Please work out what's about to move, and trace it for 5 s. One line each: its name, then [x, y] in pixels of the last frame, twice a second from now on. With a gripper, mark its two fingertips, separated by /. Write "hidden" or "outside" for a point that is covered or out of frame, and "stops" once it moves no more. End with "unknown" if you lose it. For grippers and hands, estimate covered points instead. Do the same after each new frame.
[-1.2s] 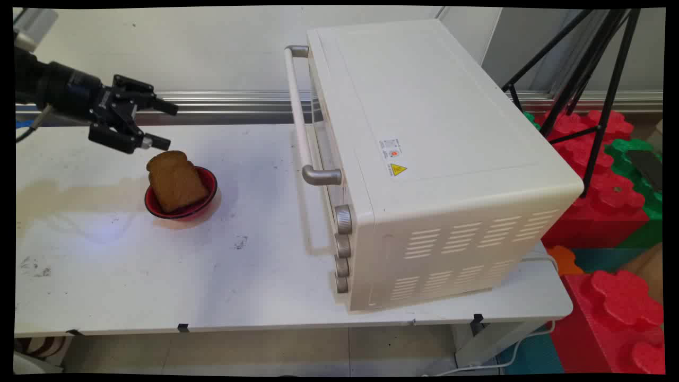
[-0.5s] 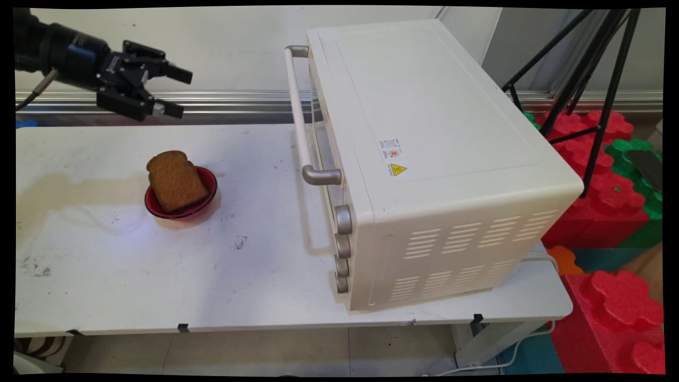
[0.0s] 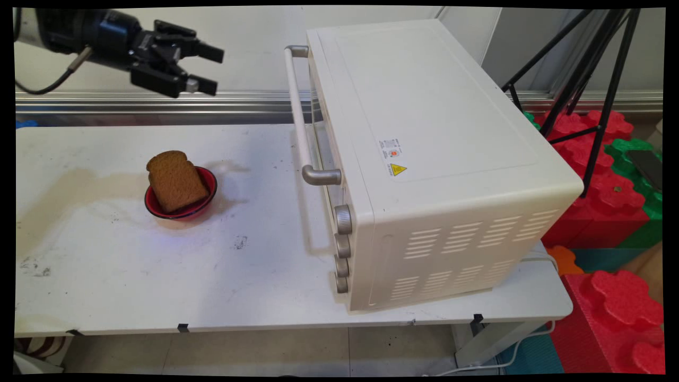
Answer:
glass oven door with handle: [320, 151] [320, 151] [320, 151] [320, 151] [320, 151] [320, 151] [320, 151] [319, 151] [313, 153] [305, 155] [294, 160]
black two-finger gripper: [215, 89]/[223, 56] [250, 80]/[255, 48] [281, 85]/[283, 53] [298, 93]/[297, 62] [309, 90]/[309, 75] [312, 92]/[313, 86] [314, 99]/[315, 94] [315, 104]/[316, 98] [305, 110]/[306, 105] [287, 122]/[288, 116] [265, 135]/[267, 129]

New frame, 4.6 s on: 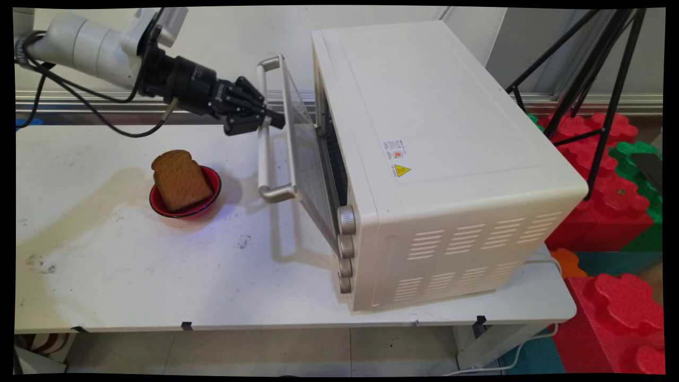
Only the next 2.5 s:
glass oven door with handle: [303, 156] [292, 161] [278, 168] [269, 176] [265, 184] [263, 190]
black two-finger gripper: [283, 124]/[284, 119] [260, 137]/[262, 132] [238, 150]/[240, 145] [222, 165]/[225, 159] [214, 177]/[216, 172] [208, 187]/[210, 181]

